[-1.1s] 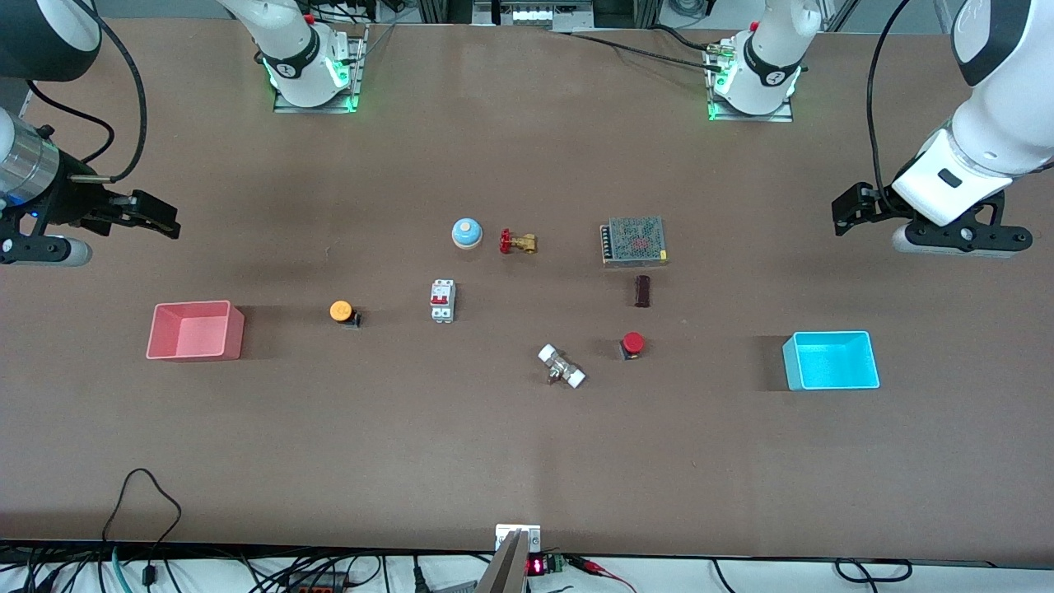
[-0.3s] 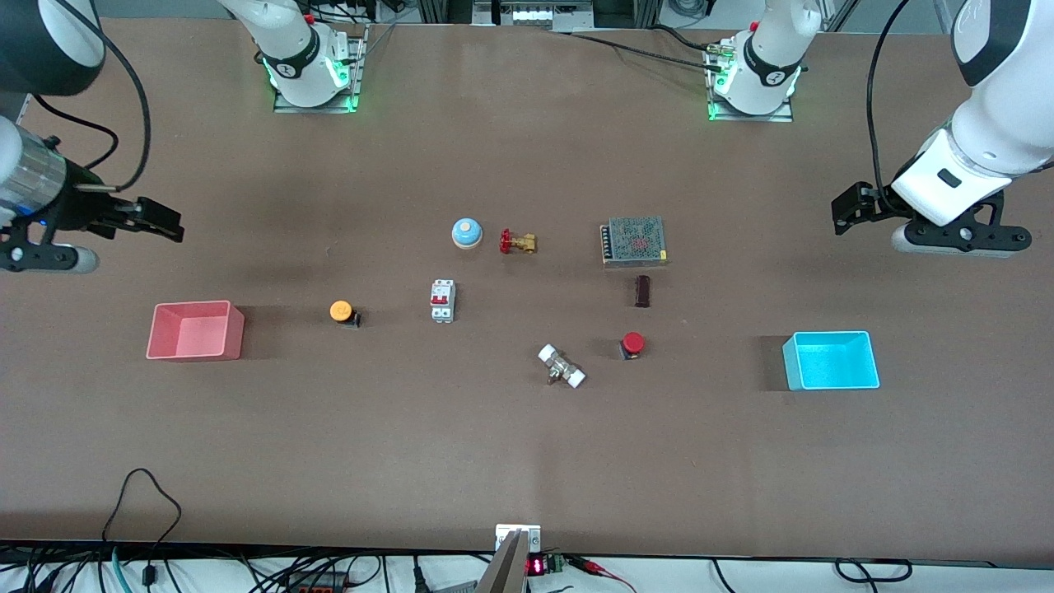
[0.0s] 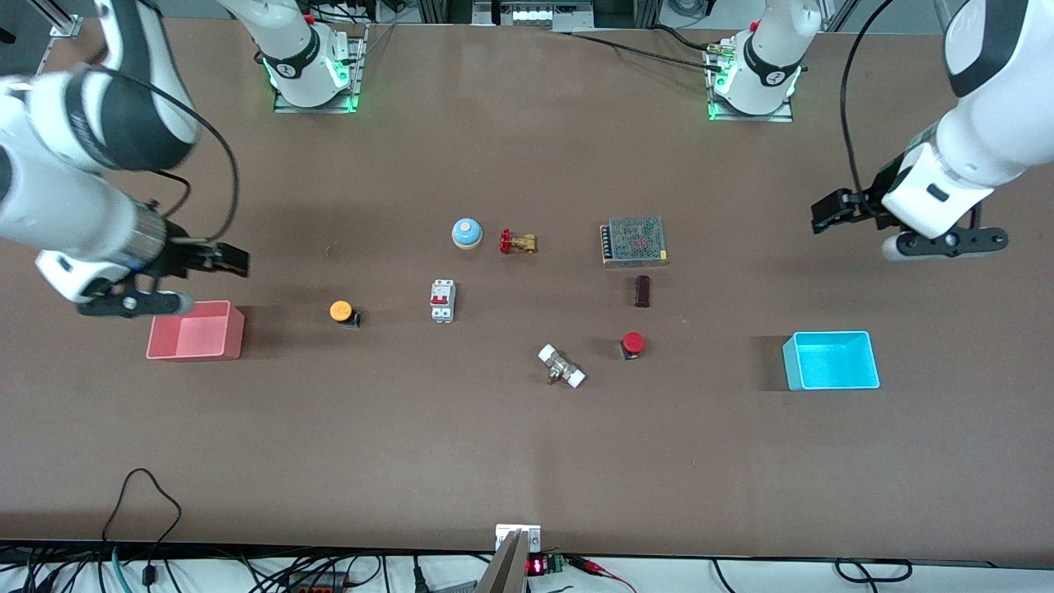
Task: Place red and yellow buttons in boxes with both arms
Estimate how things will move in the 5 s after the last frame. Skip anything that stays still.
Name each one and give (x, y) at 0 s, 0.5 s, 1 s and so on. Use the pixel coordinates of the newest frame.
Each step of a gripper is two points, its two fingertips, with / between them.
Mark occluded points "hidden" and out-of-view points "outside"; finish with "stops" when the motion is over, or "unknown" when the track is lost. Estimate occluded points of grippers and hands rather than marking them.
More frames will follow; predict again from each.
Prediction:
yellow push button: (344, 313) (344, 313) (344, 313) (344, 313) hidden (344, 313) (321, 315) (297, 317) (248, 316) (189, 314) (187, 323)
red push button: (631, 346) (631, 346) (631, 346) (631, 346) hidden hidden hidden (858, 364) (846, 363) (828, 362) (825, 362)
robot's left gripper: (815, 228)/(874, 225) (709, 308)/(762, 300) (638, 358)/(685, 351) (607, 354)/(651, 348) (613, 349)/(647, 345) (623, 351)/(640, 349) (726, 370)/(745, 368) (845, 372)/(865, 371) (832, 365)/(850, 363) (820, 363)/(838, 362) (816, 362)/(843, 361)
robot's right gripper: (185, 271)/(241, 270) (255, 300)/(304, 300) (289, 308)/(335, 309) (309, 317)/(353, 317) (318, 318)/(361, 318) (330, 313)/(367, 312) (339, 315)/(358, 314) (324, 322)/(344, 322) (213, 320)/(235, 318) (188, 318)/(210, 316) (184, 327)/(205, 325)

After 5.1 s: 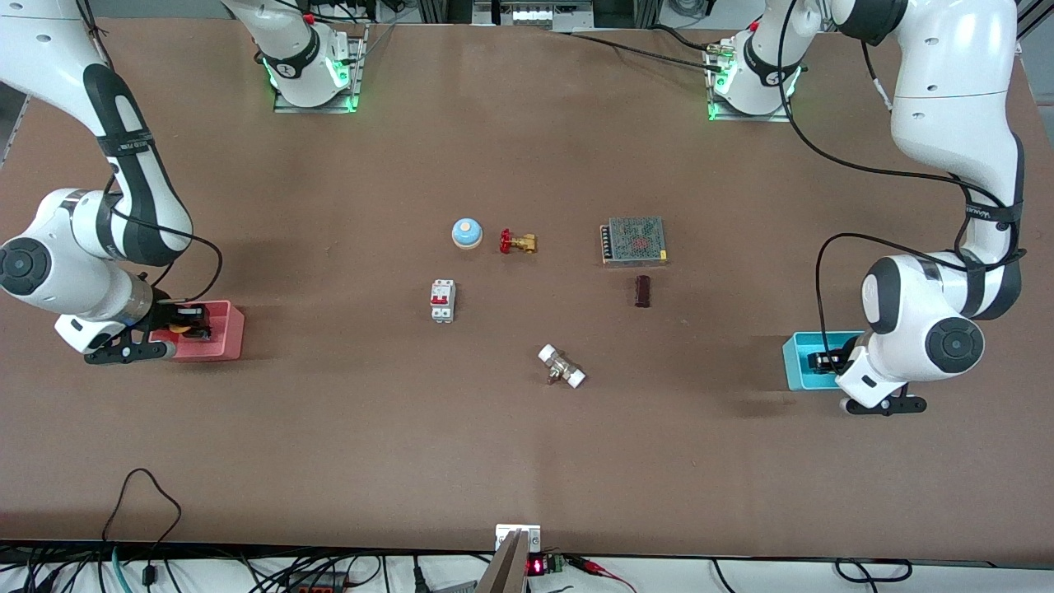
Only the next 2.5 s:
robot's left gripper: (815, 363)/(846, 361) (832, 359)/(882, 357) (844, 319)/(903, 322) (866, 288)/(935, 293) (868, 228)/(935, 234) (868, 209)/(935, 215)
robot's right gripper: (184, 328)/(205, 326) (188, 330)/(209, 328) (181, 332)/(212, 329) (161, 331)/(207, 327) (131, 292)/(188, 284) (112, 232)/(179, 229)

